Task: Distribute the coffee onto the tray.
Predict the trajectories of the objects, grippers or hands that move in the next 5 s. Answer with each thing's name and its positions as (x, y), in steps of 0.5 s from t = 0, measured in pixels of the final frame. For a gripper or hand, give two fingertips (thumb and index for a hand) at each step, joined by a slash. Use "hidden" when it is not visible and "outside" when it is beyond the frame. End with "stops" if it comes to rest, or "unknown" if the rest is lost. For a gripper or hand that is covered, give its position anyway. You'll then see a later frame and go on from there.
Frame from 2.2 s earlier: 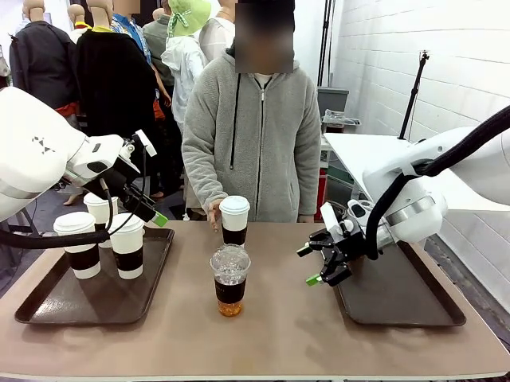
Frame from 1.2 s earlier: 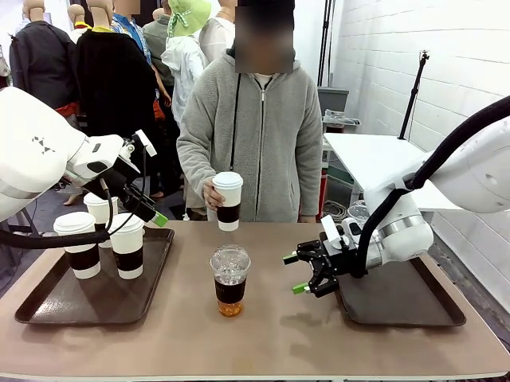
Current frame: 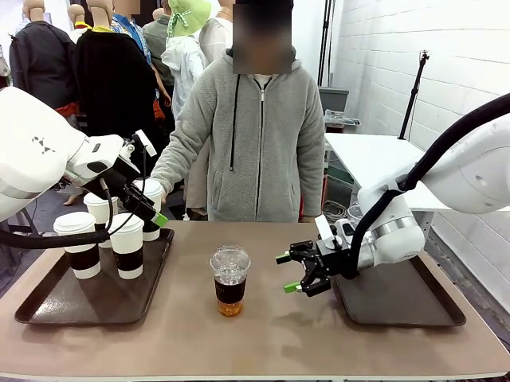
white paper coffee cup: (147, 210) (139, 220) stops
clear plastic iced coffee cup: (230, 280) (230, 280) (230, 280) (230, 280) (229, 280) (228, 280) (229, 281) (229, 281) (229, 281) (230, 278) (248, 262)
hand on the left: (159, 201)/(141, 202) (150, 208)/(132, 211) (149, 210)/(135, 214) (234, 196)/(233, 207) (237, 213)/(234, 220) (236, 216)/(229, 224) (234, 217)/(227, 225) (228, 217)/(220, 226) (204, 218)/(200, 228) (204, 219)/(199, 229) (197, 219)/(192, 228)
robot's right gripper: (276, 262)/(283, 288) (257, 263)/(264, 287) (245, 266)/(251, 289) (242, 265)/(248, 287) (236, 266)/(243, 288) (231, 267)/(241, 288) (225, 273)/(238, 293) (221, 275)/(234, 295) (218, 278)/(230, 296) (217, 281)/(226, 294) (234, 261)/(242, 275)

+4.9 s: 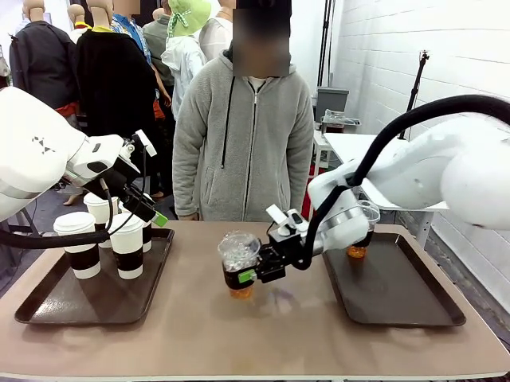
clear plastic iced coffee cup: (240, 264) (280, 253) (320, 260) (340, 264) (344, 264) (365, 260) (374, 263) (379, 268) stops
robot's right gripper: (227, 267)/(236, 280) (266, 253)/(274, 268) (309, 259)/(315, 275) (327, 263)/(334, 279) (328, 263)/(335, 279) (355, 258)/(360, 272) (369, 258)/(372, 271) (372, 266)/(374, 281) (373, 261)/(374, 275) (372, 265)/(373, 278) (371, 266)/(371, 279)

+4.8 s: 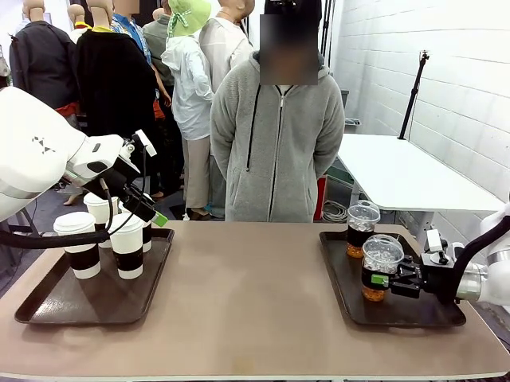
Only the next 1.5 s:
robot's right gripper: (371, 265)/(372, 278) (372, 265)/(373, 281) (378, 267)/(379, 285) (397, 276)/(397, 294)

